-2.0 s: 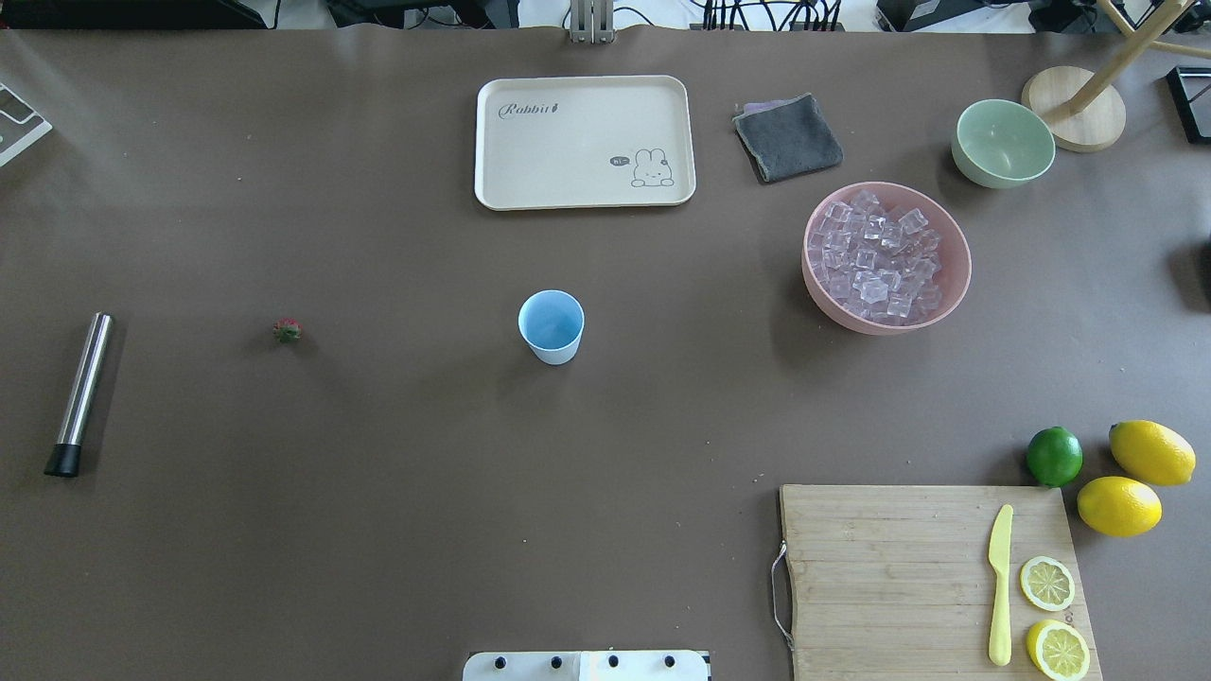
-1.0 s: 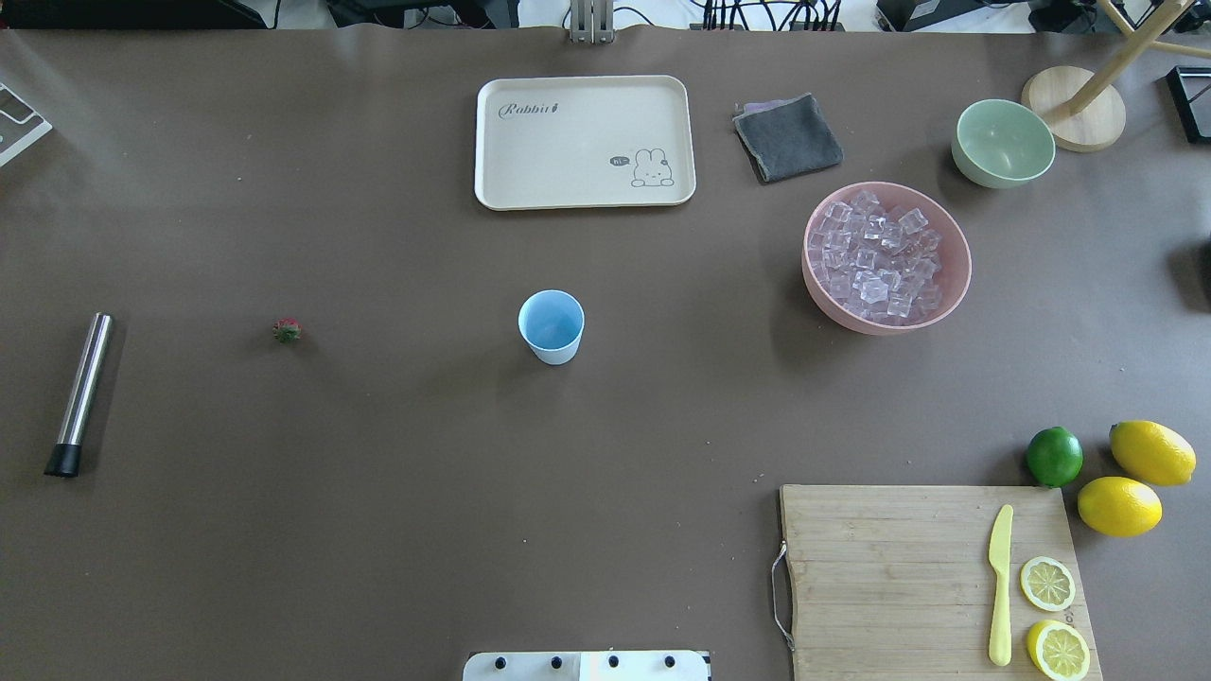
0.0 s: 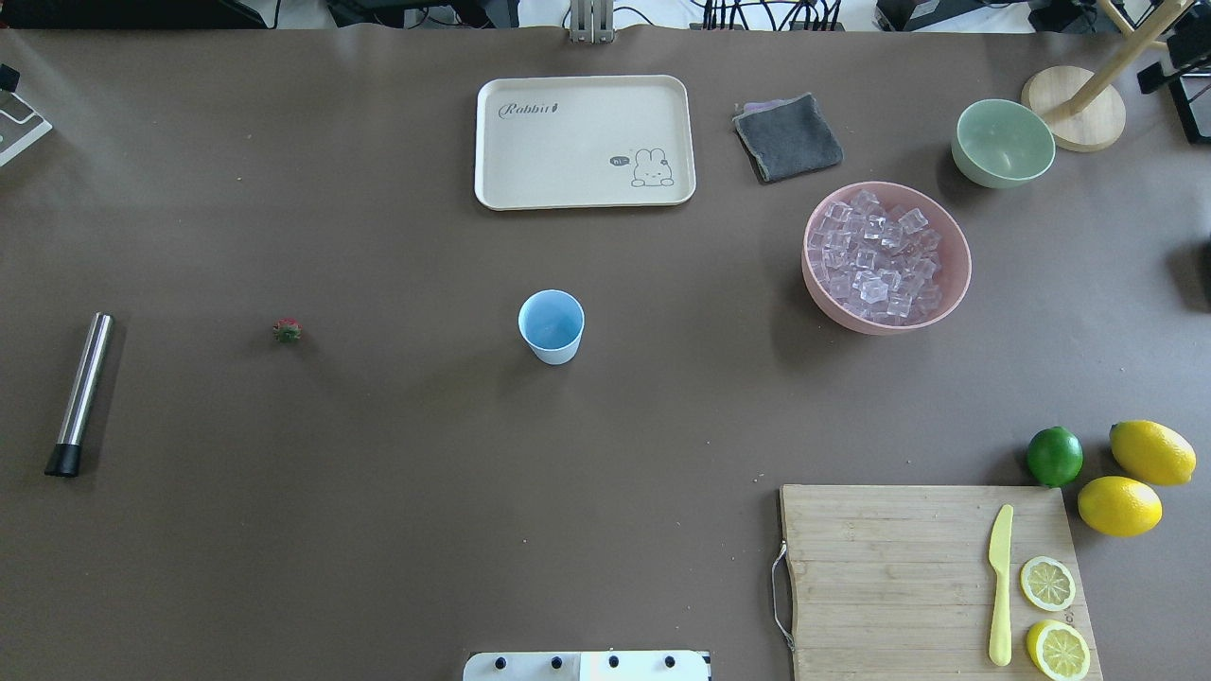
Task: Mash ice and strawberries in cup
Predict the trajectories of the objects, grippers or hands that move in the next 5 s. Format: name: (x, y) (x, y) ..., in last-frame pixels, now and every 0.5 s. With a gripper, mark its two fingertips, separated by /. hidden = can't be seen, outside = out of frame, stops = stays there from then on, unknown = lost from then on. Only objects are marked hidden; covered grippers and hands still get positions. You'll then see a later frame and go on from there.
clear ice cube: (855, 303) (855, 303) (855, 303) (855, 303) (855, 303) (855, 303) (855, 303) (857, 304) (863, 303) (866, 301) (873, 271)
robot's left gripper: outside/(10, 82) outside/(13, 80) outside/(23, 75) outside/(56, 81) outside/(63, 77) outside/(70, 70) (0, 44)/(71, 67) outside/(71, 68) outside/(69, 72) (2, 49)/(73, 72) (9, 50)/(80, 74)
robot's right gripper: (1133, 85)/(1203, 81) (884, 161)/(957, 151) (898, 243)/(963, 229) (875, 271)/(937, 255) (848, 282)/(909, 264) (849, 284)/(909, 266) (852, 294)/(909, 277) (845, 305)/(897, 289) (853, 304)/(885, 294) (860, 300)/(878, 294) (864, 274)/(883, 269)

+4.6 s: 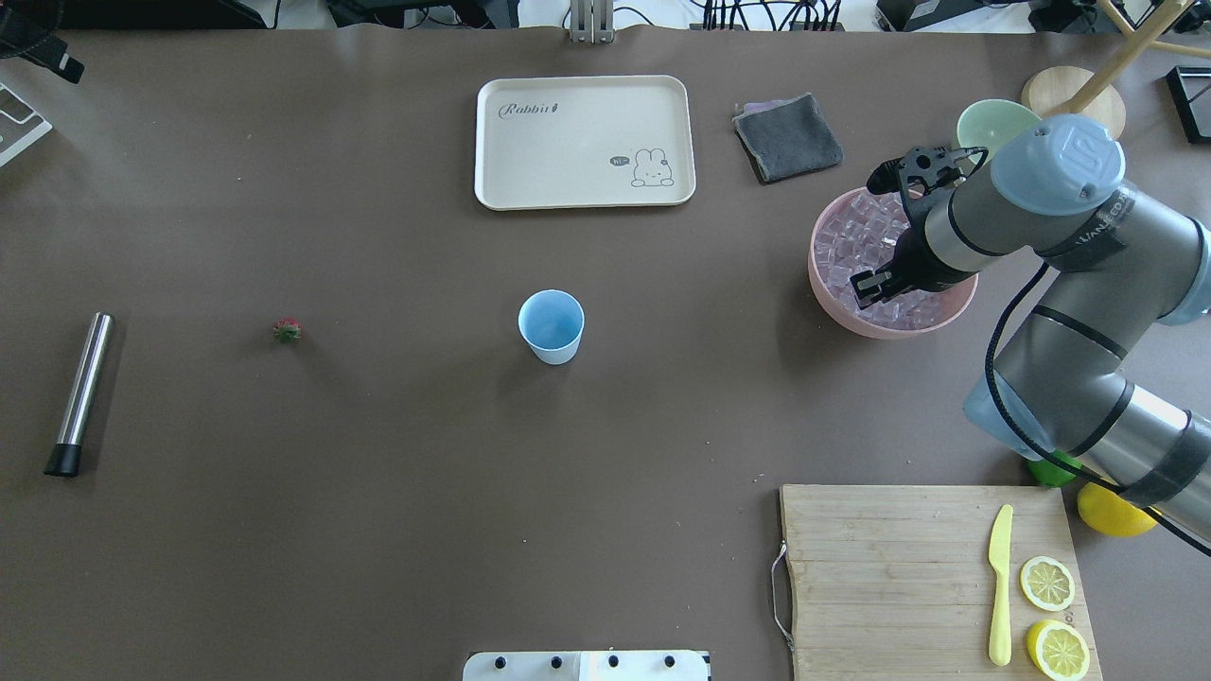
clear ice cube: (867, 301) (875, 261) (751, 227) hidden hidden hidden hidden hidden (552, 340) stops
robot's left gripper: (4, 50)/(75, 73) (13, 53)/(83, 77) (24, 57)/(93, 80) (26, 55)/(95, 79) (27, 53)/(96, 77) (35, 45)/(104, 69) (34, 48)/(103, 72) (35, 52)/(103, 75) (35, 50)/(104, 73) (61, 65)/(128, 89) (75, 73)/(140, 97)
robot's right gripper: (860, 299)/(878, 293) (863, 262)/(882, 256) (741, 223)/(764, 219) (563, 257)/(587, 255) (519, 282)/(541, 279) (521, 293)/(542, 290) (539, 307)/(560, 304) (534, 322)/(558, 319) (543, 259)/(615, 249) (728, 203)/(803, 180) (858, 193)/(929, 162)

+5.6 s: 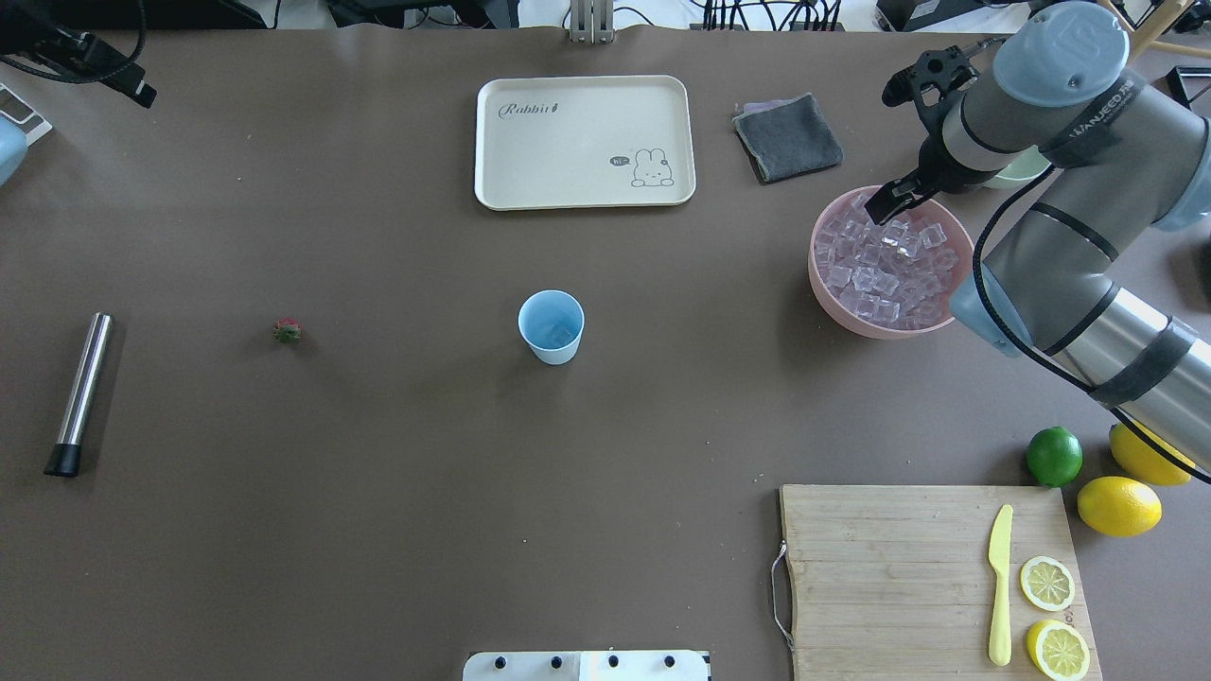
clear ice cube: (910, 250) (910, 250) (910, 250) (910, 250) (910, 250) (910, 252) (911, 252) (912, 253) (914, 252) (919, 246) (919, 219)
robot's right gripper: (881, 216)/(943, 185) (883, 227)/(945, 197) (883, 241)/(937, 215) (887, 248)/(938, 223) (888, 252)/(939, 227) (887, 252)/(938, 228) (888, 250)/(939, 226) (893, 251)/(941, 229) (900, 249)/(932, 234) (908, 244)/(924, 237) (915, 219)/(932, 212)

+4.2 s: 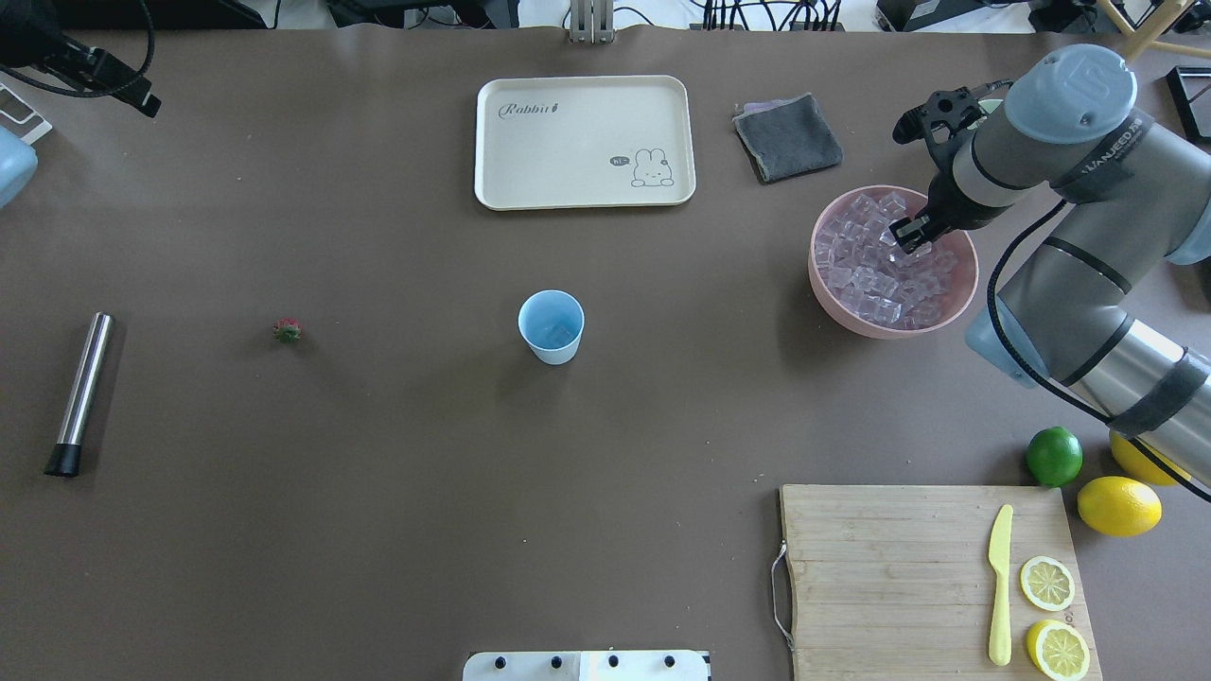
clear ice cube: (916, 250) (921, 243) (900, 204) (717, 216) hidden hidden hidden hidden (547, 335) stops
robot's left gripper: (86, 82)/(152, 108) (89, 85)/(154, 111) (98, 88)/(162, 115) (108, 90)/(171, 117) (110, 91)/(173, 117) (110, 93)/(173, 120) (108, 91)/(171, 118) (108, 90)/(172, 117) (108, 91)/(172, 118) (112, 93)/(176, 121) (130, 103)/(192, 131)
robot's right gripper: (905, 246)/(925, 236) (910, 240)/(926, 232) (894, 192)/(911, 187) (702, 208)/(722, 207) (539, 265)/(560, 267) (525, 286)/(545, 287) (541, 304)/(560, 304) (547, 311)/(566, 311) (533, 305)/(572, 306) (538, 235)/(607, 239) (713, 195)/(775, 187)

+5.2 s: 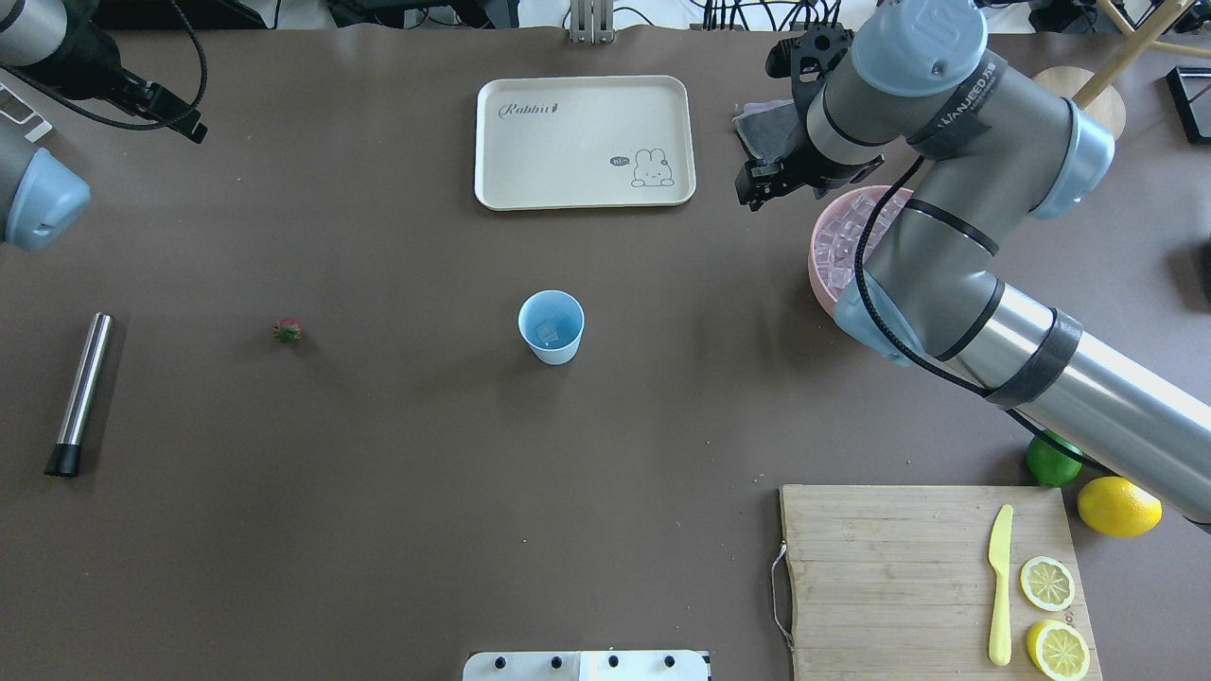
robot's right gripper: (750, 200)/(810, 189) (802, 189)/(858, 178) (835, 213)/(889, 198) (859, 235)/(911, 217) (866, 241)/(917, 220) (875, 242)/(919, 222) (885, 238)/(917, 224) (890, 236)/(917, 225) (892, 235)/(914, 226) (893, 229)/(903, 225) (894, 216)/(894, 216)

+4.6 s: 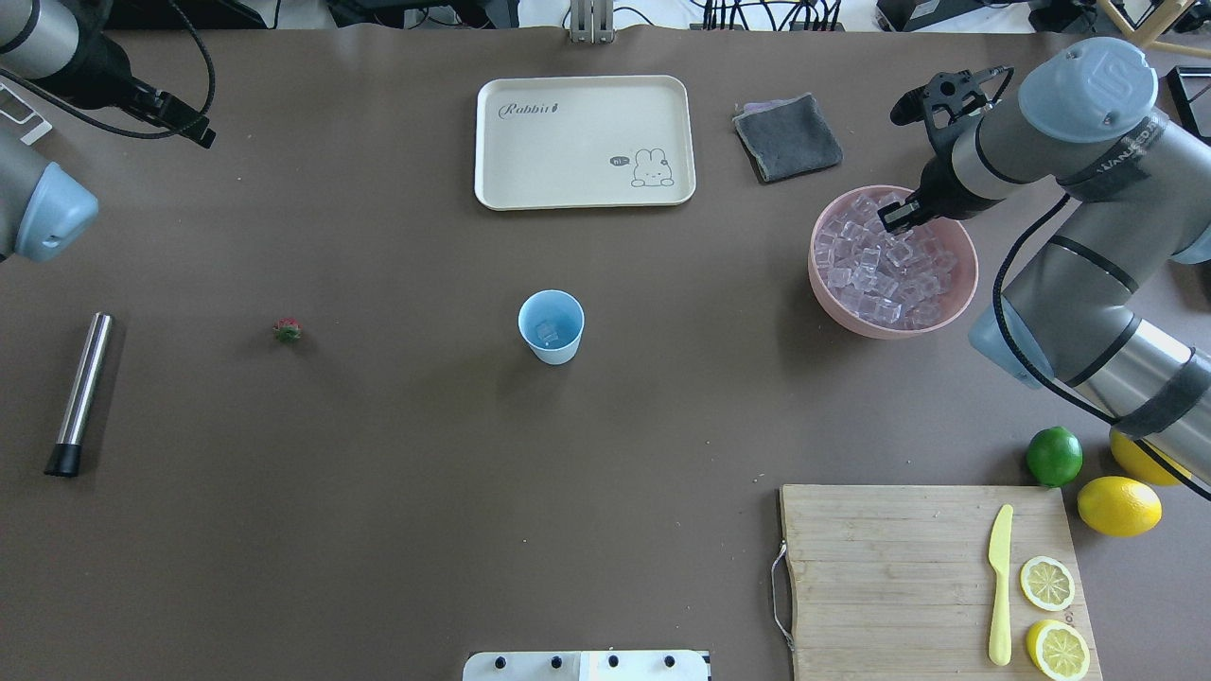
clear ice cube: (870, 261) (870, 261) (870, 261) (870, 261) (870, 261) (870, 261) (869, 264) (869, 266) (868, 266) (871, 239) (817, 224)
robot's right gripper: (893, 226)/(899, 223) (895, 213)/(895, 213) (888, 196)/(888, 196) (890, 206)/(893, 205) (855, 235)/(891, 223) (850, 251)/(895, 236) (855, 260)/(893, 247) (860, 262)/(885, 253) (861, 261)/(880, 254) (863, 242)/(882, 236) (827, 178)/(850, 173)

